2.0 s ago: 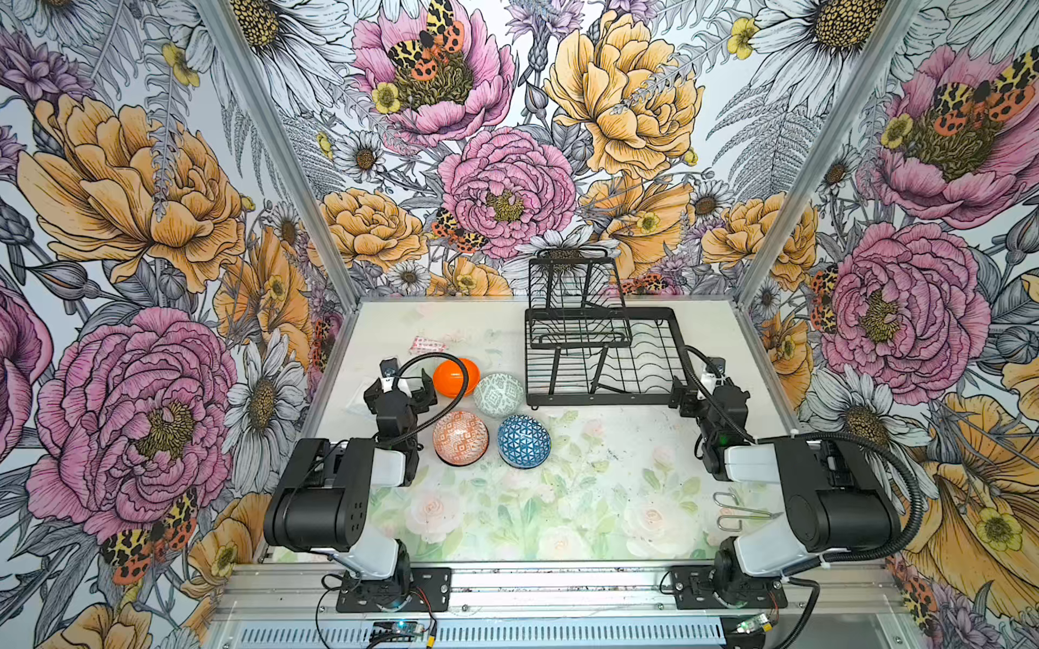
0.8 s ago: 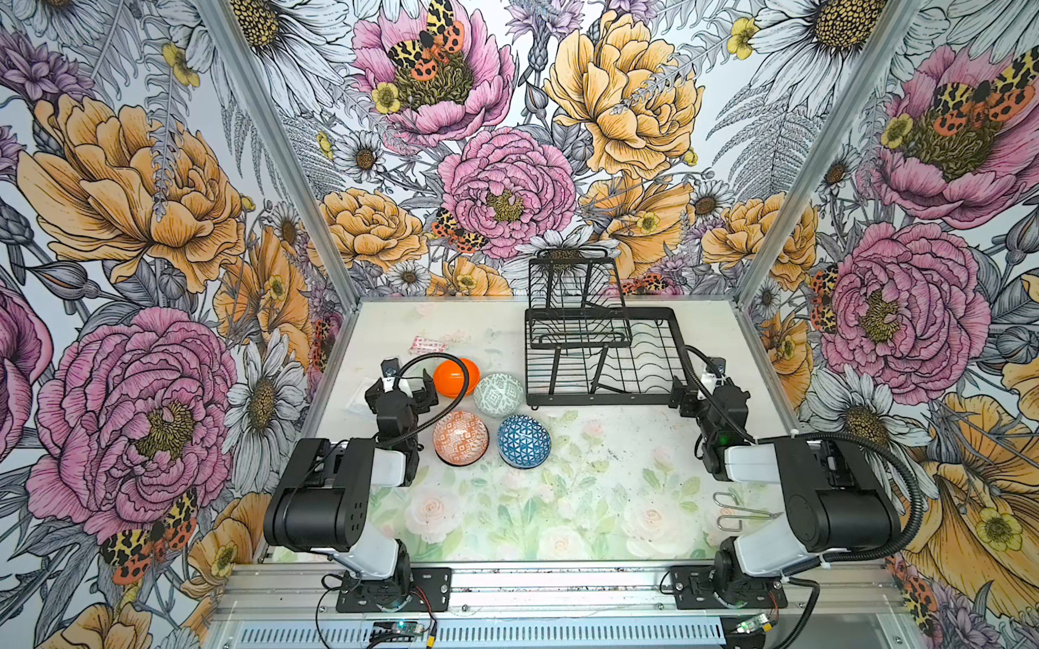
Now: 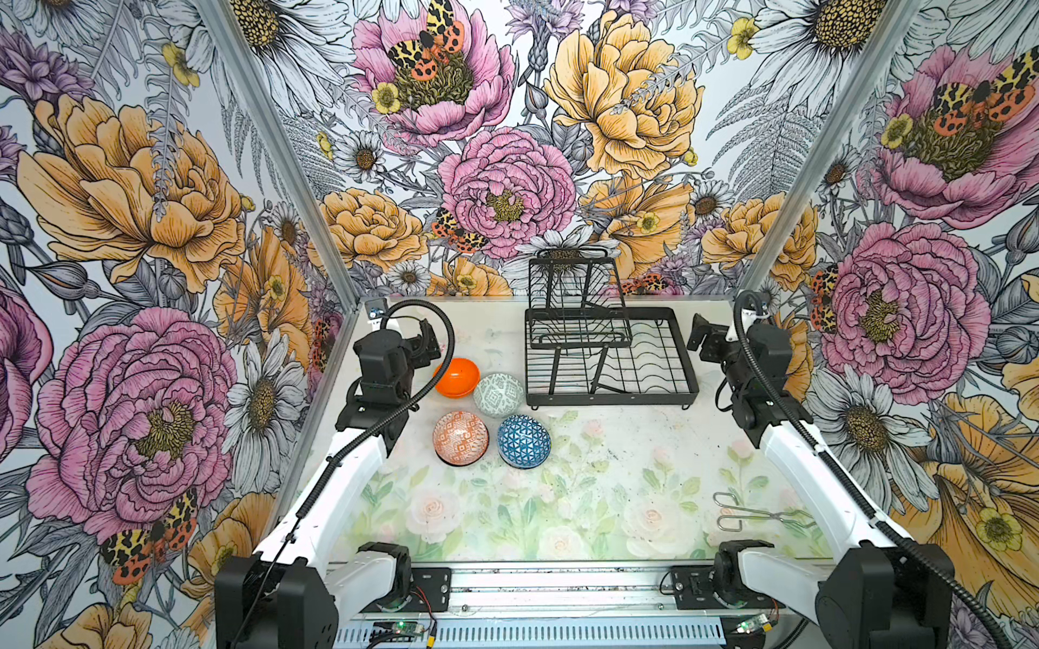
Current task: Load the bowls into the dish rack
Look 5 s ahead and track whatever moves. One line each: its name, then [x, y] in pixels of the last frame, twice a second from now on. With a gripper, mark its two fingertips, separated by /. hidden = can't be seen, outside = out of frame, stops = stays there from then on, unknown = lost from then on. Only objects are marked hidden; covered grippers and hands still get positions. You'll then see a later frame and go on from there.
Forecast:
red patterned bowl: [461, 436] [461, 436] [461, 436] [460, 429] [459, 412] [483, 376] [536, 344] [561, 334] [577, 340] [588, 346] [708, 297]
robot's left gripper: [380, 333]/[427, 323] [419, 389]/[461, 383] [427, 425]/[456, 421] [438, 428]/[448, 427] [437, 420]/[438, 420] [448, 367]/[450, 367] [517, 328]/[519, 329] [539, 318]/[541, 319] [563, 324]/[565, 325] [566, 316]/[574, 322] [416, 290]/[466, 291]
robot's right gripper: [695, 317]/[742, 324] [666, 350]/[711, 355] [658, 357]/[701, 359] [657, 358]/[701, 360] [657, 360]/[701, 361] [647, 352]/[688, 350] [610, 347]/[633, 339] [587, 348]/[609, 341] [591, 330]/[607, 327] [601, 337]/[604, 337] [731, 290]/[736, 290]

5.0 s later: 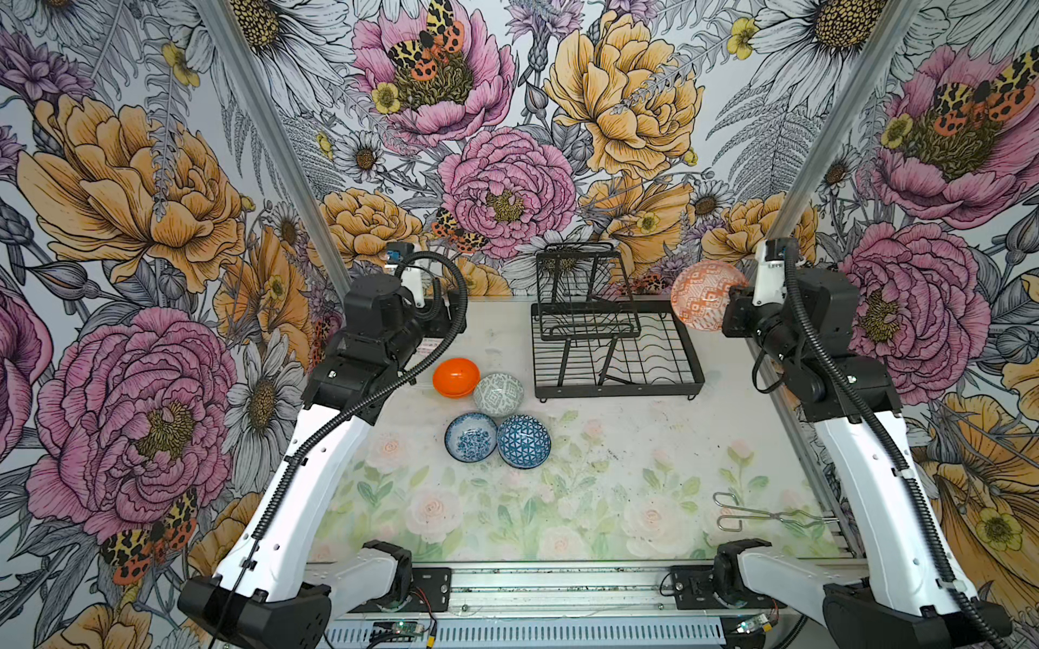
red patterned bowl: [708, 297] [678, 300] [649, 303] [646, 304] [651, 308] [652, 314] [651, 321] stops
robot's left gripper: [416, 290]/[466, 291] [408, 343]/[451, 336] [415, 352]/[457, 345] [422, 355]/[462, 347] [423, 355]/[463, 347] [424, 356]/[464, 351] [424, 356]/[464, 351] [420, 354]/[461, 348] [423, 370]/[463, 364] [415, 390]/[449, 375] [433, 390]/[449, 382]
robot's right gripper: [731, 290]/[736, 290] [684, 291]/[687, 290] [661, 280]/[663, 278] [663, 277]/[665, 275] [657, 293]/[659, 291] [657, 297]/[659, 295] [658, 308]/[660, 306] [647, 326]/[662, 308] [654, 308]/[688, 283] [677, 317]/[725, 309] [644, 351]/[686, 344]

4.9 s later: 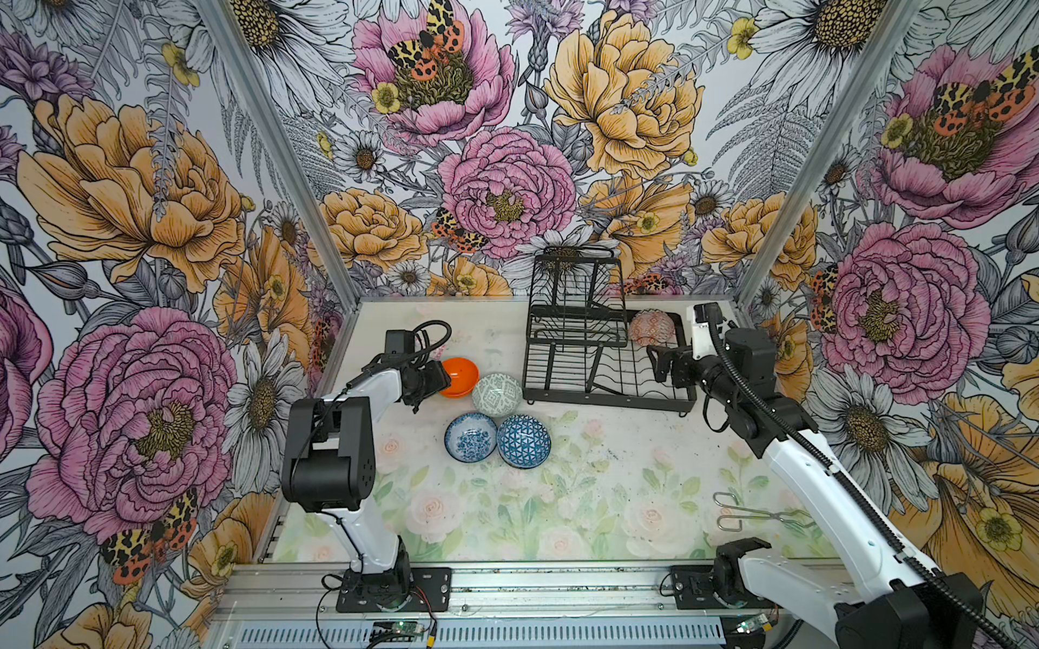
orange bowl: [456, 378] [449, 374] [471, 337] [527, 325] [548, 333] [552, 332] [585, 324] [651, 330] [655, 330] [625, 325] [607, 325]
robot's left gripper: [430, 390]/[450, 379] [438, 386]/[440, 385] [440, 337]/[443, 337] [500, 313]/[503, 313] [522, 324]/[525, 325] [521, 321]/[524, 322] [460, 293]/[512, 298] [408, 341]/[454, 334] [412, 351]/[456, 344] stops
robot's right gripper: [649, 348]/[691, 341] [641, 356]/[682, 348] [620, 338]/[657, 328] [561, 329]/[592, 314] [562, 319]/[579, 315] [567, 321]/[571, 320] [615, 306]/[618, 305] [721, 301]/[725, 300] [675, 315]/[677, 314] [638, 312]/[640, 310] [617, 311]/[619, 310]

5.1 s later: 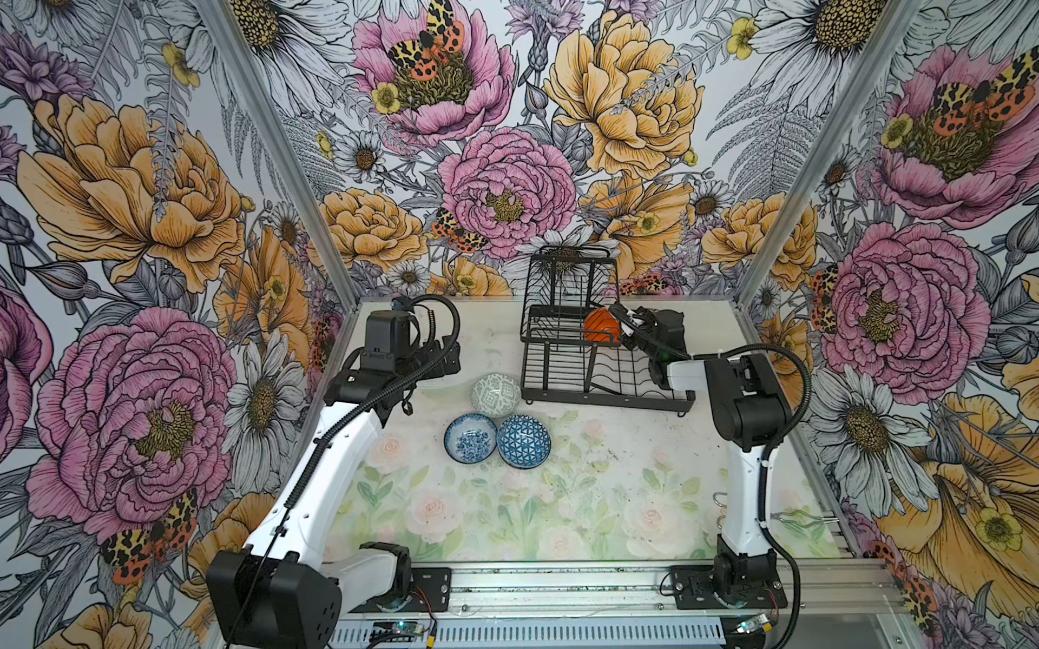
blue and white floral bowl: [471, 438] [471, 438] [471, 438] [471, 438] [471, 438] [471, 438] [471, 438] [471, 438] [471, 438] [468, 436] [475, 417]
robot's left gripper: [415, 354]/[458, 347] [417, 355]/[460, 348] [419, 356]/[462, 349] [420, 356]/[462, 349] [419, 356]/[462, 349] [419, 356]/[462, 349] [418, 369]/[460, 361] [424, 406]/[463, 395] [441, 444]/[474, 433] [450, 444]/[457, 441] [429, 429]/[432, 428]
robot's right gripper: [615, 310]/[617, 308] [608, 304]/[610, 302] [608, 304]/[610, 302] [607, 313]/[608, 312] [609, 319]/[610, 317] [610, 330]/[615, 324] [607, 345]/[633, 317] [657, 340]/[699, 325] [653, 362]/[699, 355] [639, 368]/[681, 360] [631, 360]/[671, 351]

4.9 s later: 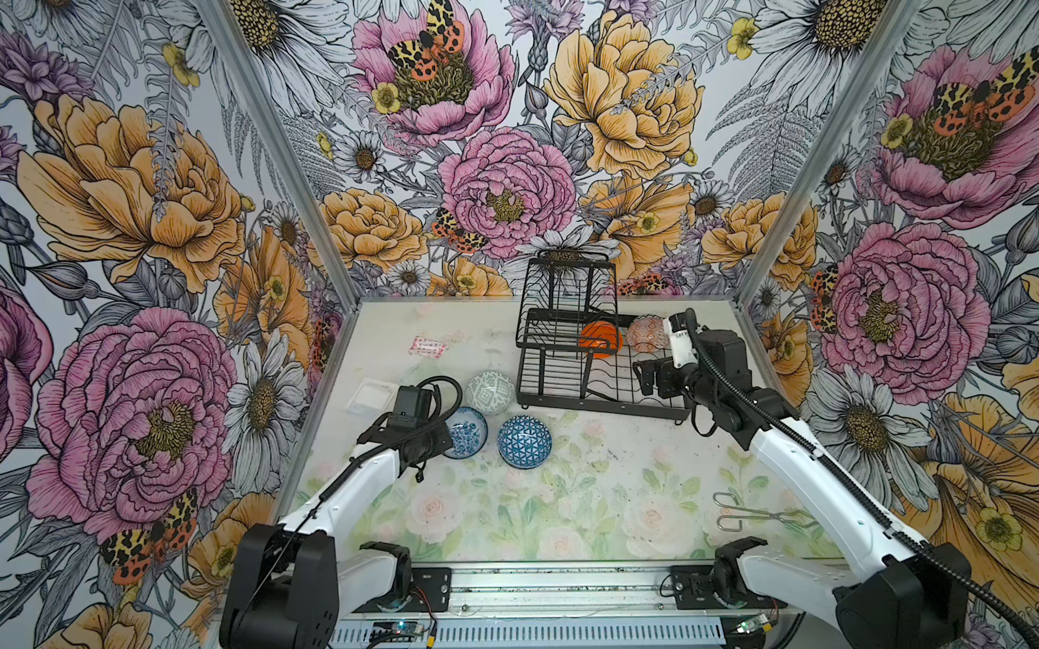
blue and white floral bowl: [461, 432] [512, 378] [561, 363] [606, 358] [649, 343] [664, 344] [637, 362] [613, 370] [601, 360] stops
robot's left gripper: [439, 440]/[441, 440] [472, 368]/[475, 368] [540, 344]/[543, 345] [551, 342]/[554, 344] [523, 319]/[571, 335] [397, 367]/[442, 356] [412, 379]/[454, 369] stops
robot's right gripper: [634, 366]/[675, 357] [601, 358]/[633, 343] [579, 356]/[605, 342] [583, 349]/[586, 348] [619, 330]/[622, 329] [684, 333]/[688, 332] [649, 338]/[653, 336] [621, 343]/[624, 341] [611, 334]/[614, 332] [609, 335]/[612, 333] [611, 343]/[614, 340]

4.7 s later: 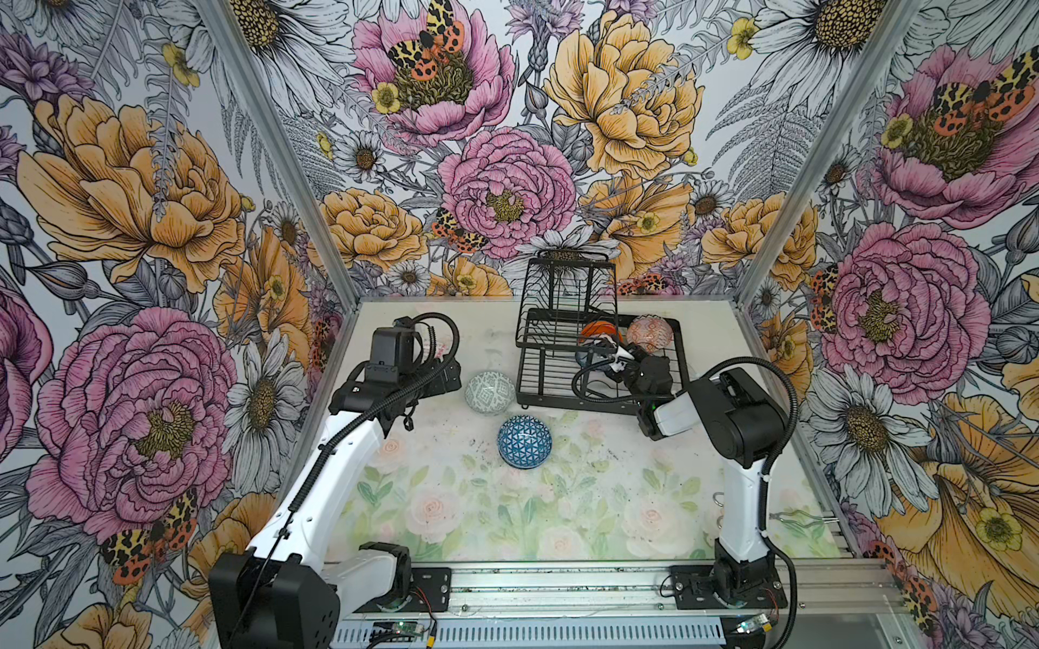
robot's left gripper: [417, 377]/[459, 368] [418, 377]/[459, 368] [418, 376]/[459, 367] [422, 379]/[464, 370] [427, 388]/[468, 379] [427, 387]/[468, 379] [430, 389]/[469, 380] [441, 398]/[478, 389] [461, 402]/[479, 396] [472, 400]/[474, 400] [451, 383]/[453, 382]
robot's right gripper: [609, 338]/[612, 336] [611, 343]/[614, 341] [608, 344]/[622, 334] [618, 370]/[652, 347] [630, 368]/[666, 350] [640, 359]/[676, 344] [651, 359]/[689, 347] [685, 345]/[733, 345] [679, 340]/[728, 339] [664, 345]/[712, 338] [660, 336]/[706, 327]

